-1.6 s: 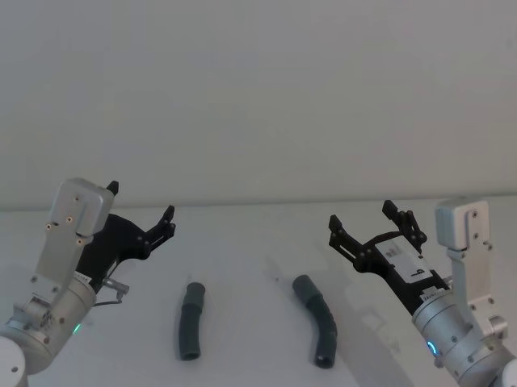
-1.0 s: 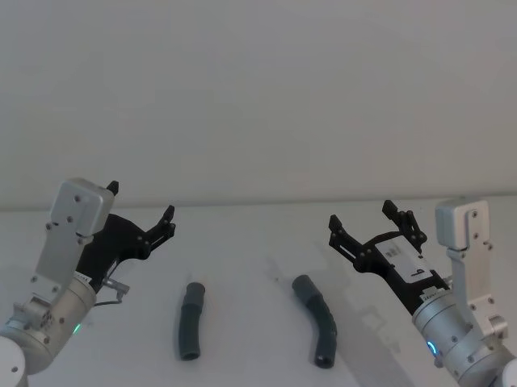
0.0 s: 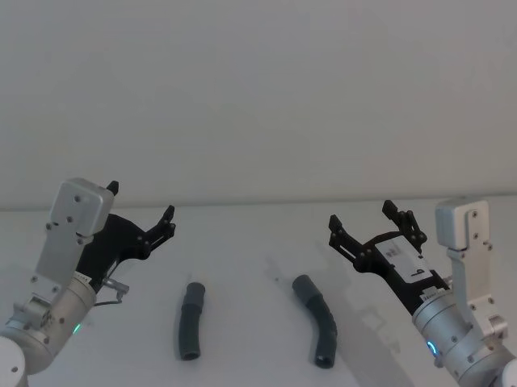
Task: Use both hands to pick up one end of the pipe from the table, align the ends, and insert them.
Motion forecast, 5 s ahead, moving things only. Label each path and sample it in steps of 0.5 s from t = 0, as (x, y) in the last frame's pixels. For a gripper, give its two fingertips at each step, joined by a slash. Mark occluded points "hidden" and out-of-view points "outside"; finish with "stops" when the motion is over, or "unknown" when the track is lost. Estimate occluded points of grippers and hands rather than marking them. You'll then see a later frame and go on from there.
left gripper: (115, 182)/(171, 207) (115, 182)/(171, 207) (115, 182)/(171, 207) (116, 185)/(172, 210) (119, 197)/(174, 223) (131, 219)/(184, 245) (150, 244)/(201, 269) (156, 261)/(208, 286) (163, 276)/(215, 298) (168, 282)/(219, 303) (170, 287)/(222, 306)

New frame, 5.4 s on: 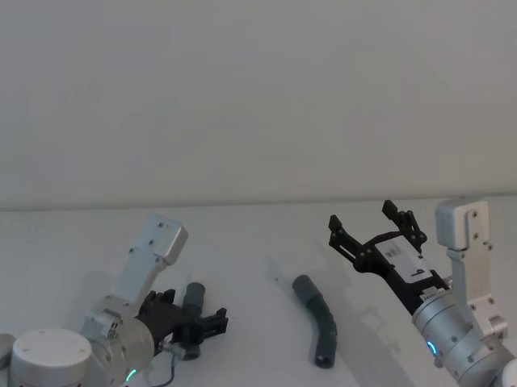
left gripper: (172, 290)/(224, 310) (180, 293)/(219, 308) (188, 296)/(212, 306) stops
right gripper: (333, 216)/(387, 202) (333, 216)/(387, 202) (333, 216)/(387, 202) (331, 219)/(385, 204) (327, 225)/(381, 208) (312, 247)/(366, 228) (301, 264)/(355, 242) (296, 278)/(349, 255) (293, 291)/(344, 266) (292, 300)/(340, 276) (292, 306)/(339, 282)

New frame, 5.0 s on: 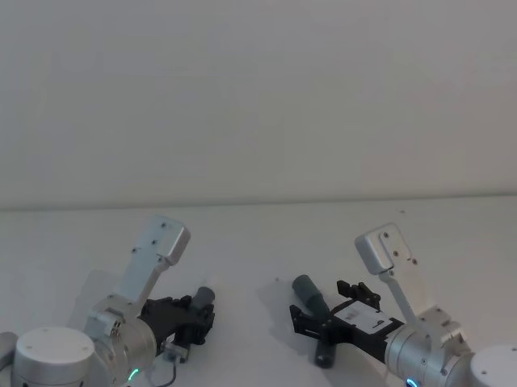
gray pipe with white connector: (195, 320) (195, 320) (195, 320) (195, 320) (195, 320) (195, 320) (195, 320) (195, 320) (195, 320) (195, 319) (204, 305)
bent gray corrugated pipe: (319, 320) (319, 320) (319, 320) (319, 320) (319, 320) (319, 320) (316, 321) (315, 324) (315, 324) (315, 324) (326, 308)
left gripper: (189, 297)/(211, 306) (189, 297)/(211, 306) (189, 297)/(211, 306) (189, 297)/(211, 306) (189, 297)/(211, 306) (189, 297)/(211, 306) (189, 297)/(211, 306) (189, 297)/(211, 306) (189, 296)/(211, 306) (191, 296)/(212, 306) (200, 283)/(223, 293)
right gripper: (292, 306)/(339, 282) (292, 311)/(339, 287) (292, 315)/(338, 291) (291, 319)/(337, 294) (290, 321)/(336, 296) (291, 321)/(333, 298) (299, 316)/(325, 302) (304, 314)/(321, 304) (305, 314)/(321, 305) (305, 314)/(321, 304) (316, 298)/(331, 288)

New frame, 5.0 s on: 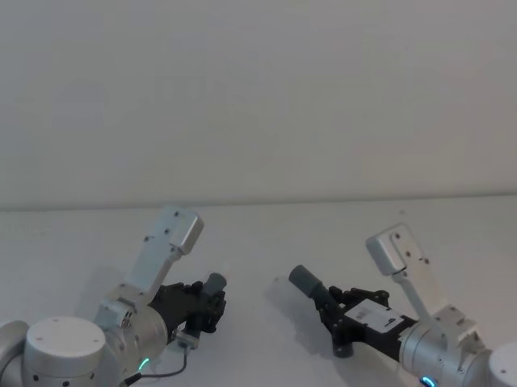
gray pipe with white connector: (204, 305) (208, 293) (212, 290) (217, 289) (221, 292) (220, 299) (219, 302) (220, 308) (222, 312) (223, 315) (225, 318)
bent gray corrugated pipe: (326, 308) (343, 298) (345, 300) (345, 304) (342, 308) (340, 313) (339, 319) (340, 322) stops
left gripper: (200, 283)/(223, 293) (207, 271)/(229, 282) (215, 267)/(235, 282) (224, 264)/(241, 282) (230, 269)/(243, 289) (231, 275)/(242, 298) (231, 279)/(241, 303) (233, 284)/(242, 308) (235, 288)/(244, 313) (237, 292)/(245, 317) (238, 295)/(246, 321)
right gripper: (316, 298)/(331, 288) (331, 289)/(347, 277) (334, 295)/(346, 280) (332, 299)/(342, 282) (331, 304)/(340, 286) (328, 310)/(337, 292) (327, 316)/(334, 297) (328, 319)/(334, 301) stops

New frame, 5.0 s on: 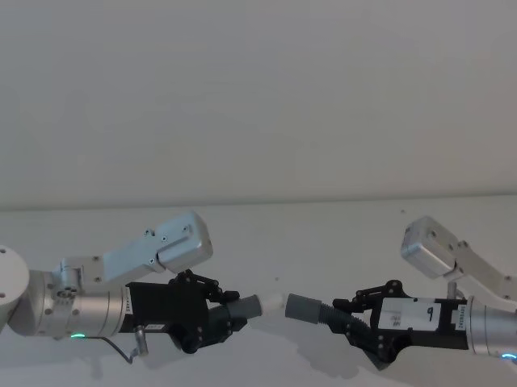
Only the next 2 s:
bent gray corrugated pipe: (340, 323) (339, 325) (337, 326) (335, 332) (333, 335)
left gripper: (238, 295)/(246, 321) (241, 298)/(248, 324) (242, 301)/(249, 327) (244, 303)/(250, 329) (244, 306)/(250, 332)
right gripper: (327, 321)/(334, 302) (326, 323)/(332, 304) (325, 325)/(331, 305) (323, 331)/(327, 311) (321, 334)/(324, 314)

